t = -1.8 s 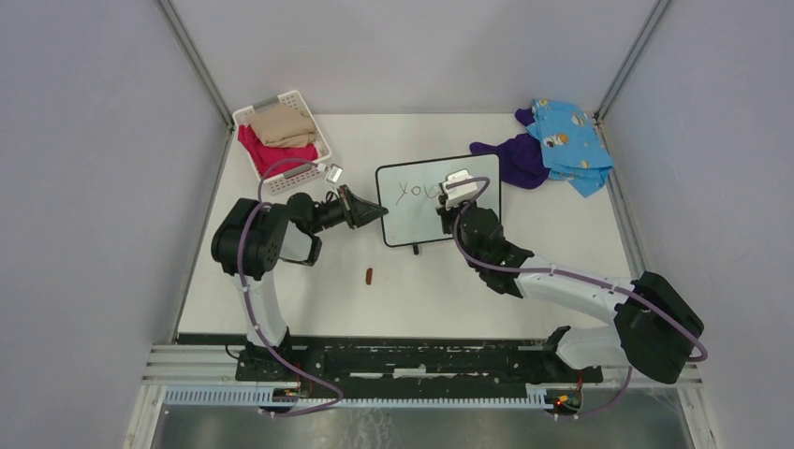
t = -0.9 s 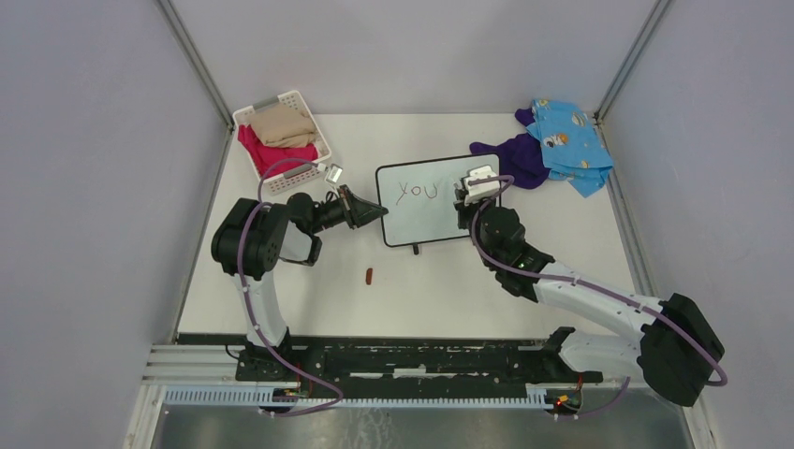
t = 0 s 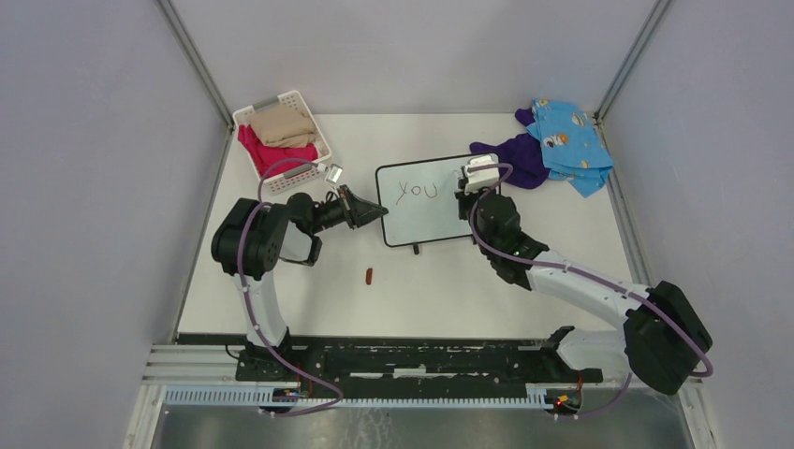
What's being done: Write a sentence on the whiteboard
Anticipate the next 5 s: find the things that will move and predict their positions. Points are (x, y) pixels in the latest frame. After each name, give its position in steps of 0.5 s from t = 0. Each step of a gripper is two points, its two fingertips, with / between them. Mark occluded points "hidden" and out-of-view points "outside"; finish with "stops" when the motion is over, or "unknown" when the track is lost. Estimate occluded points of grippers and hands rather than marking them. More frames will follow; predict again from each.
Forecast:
white marker pen: (459, 182) (456, 186) (461, 193) (469, 196) stops
robot's right gripper: (462, 182)/(464, 181) (455, 185)/(458, 184) (462, 199)/(464, 198) (468, 196)/(471, 195) stops

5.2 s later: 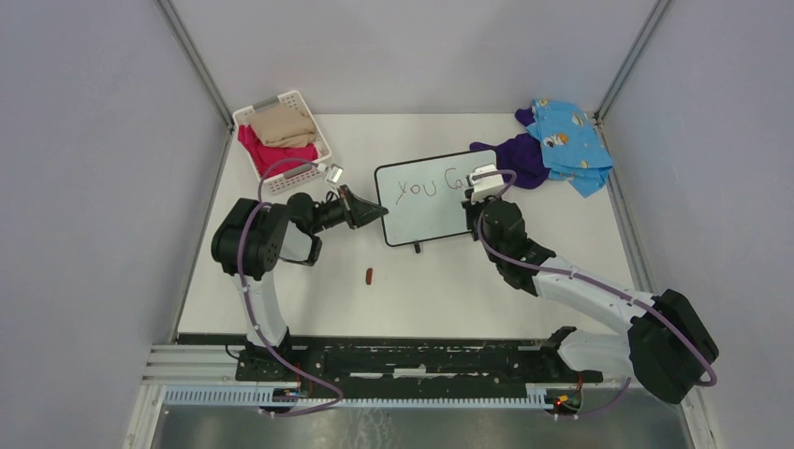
white marker pen: (469, 192) (473, 193) (471, 186) (471, 186) (474, 192) (475, 191) (474, 183) (476, 181) (479, 186) (482, 190) (464, 210)
robot's right gripper: (469, 195)/(472, 194) (473, 195)/(475, 194) (472, 187)/(475, 186) (473, 188)/(475, 187) (475, 196)/(478, 195) (475, 195)/(477, 194) (473, 185)/(476, 184) (478, 181)/(481, 181) (480, 191)/(483, 191) (486, 188)/(489, 187) (460, 208)/(463, 206)

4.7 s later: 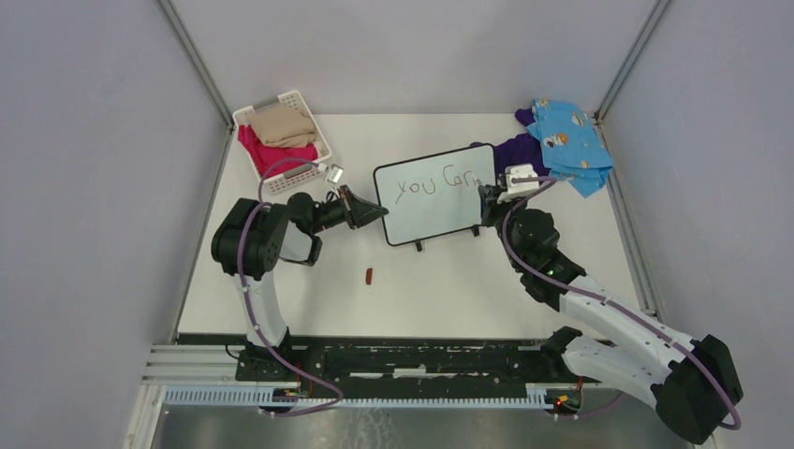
white marker pen: (484, 190) (446, 228) (439, 236) (433, 241) (428, 239) (429, 223) (428, 217) (427, 218) (426, 219) (431, 229) (428, 226)
robot's right gripper: (480, 186)/(483, 186) (445, 226)/(447, 225) (438, 233)/(441, 232) (434, 240)/(436, 238) (428, 236)/(431, 235) (425, 217)/(427, 216) (422, 218)/(425, 217) (423, 218)/(426, 217) (424, 219)/(426, 218) (432, 231)/(435, 230) (429, 228)/(431, 226)

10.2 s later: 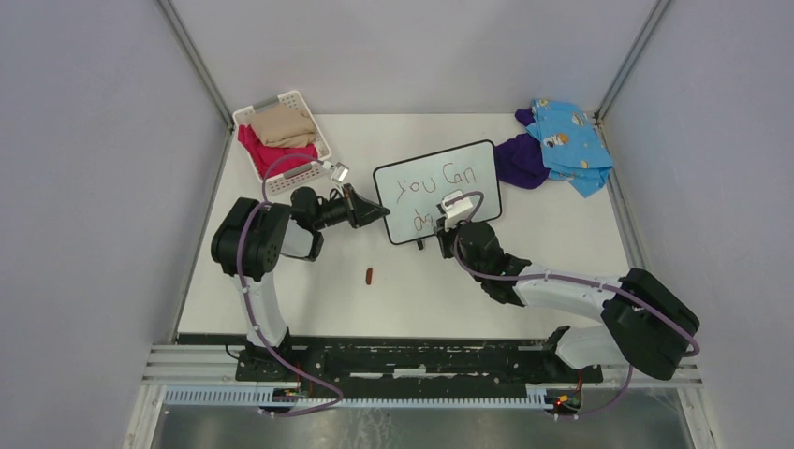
white marker pen: (440, 222) (445, 223) (461, 218) (459, 224) (450, 217) (450, 215) (452, 215) (451, 213) (453, 217) stops
robot's right gripper: (437, 227)/(439, 225) (443, 222)/(445, 221) (467, 217)/(469, 216) (458, 226)/(460, 225) (449, 217)/(451, 216) (448, 216)/(450, 215) (452, 215)/(455, 214) (450, 215)/(453, 214) (453, 220)/(456, 219) stops

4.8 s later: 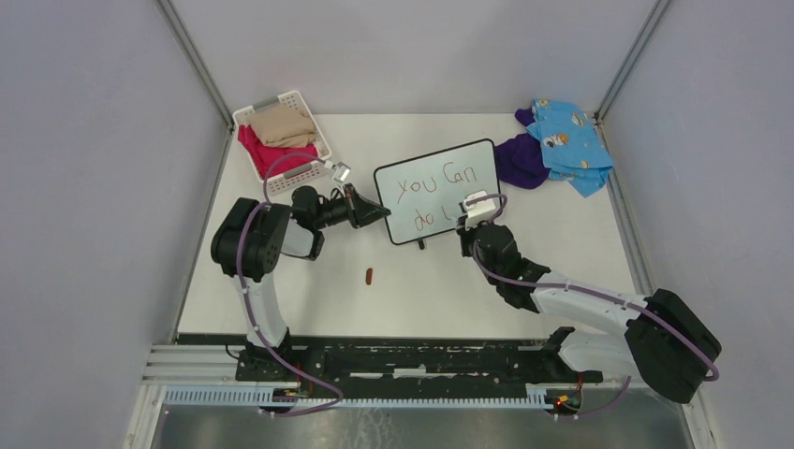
white marker pen: (460, 220) (453, 220) (451, 216) (455, 214) (459, 212) (460, 206) (459, 204) (463, 210) (466, 217) (466, 217) (463, 210)
robot's right gripper: (460, 224)/(463, 223) (452, 223)/(454, 222) (450, 221)/(453, 220) (453, 219)/(456, 218) (458, 217)/(460, 216) (457, 209)/(460, 208) (458, 206)/(461, 205) (461, 213)/(463, 213) (464, 221)/(466, 220) (464, 222)/(467, 221) (461, 214)/(464, 213)

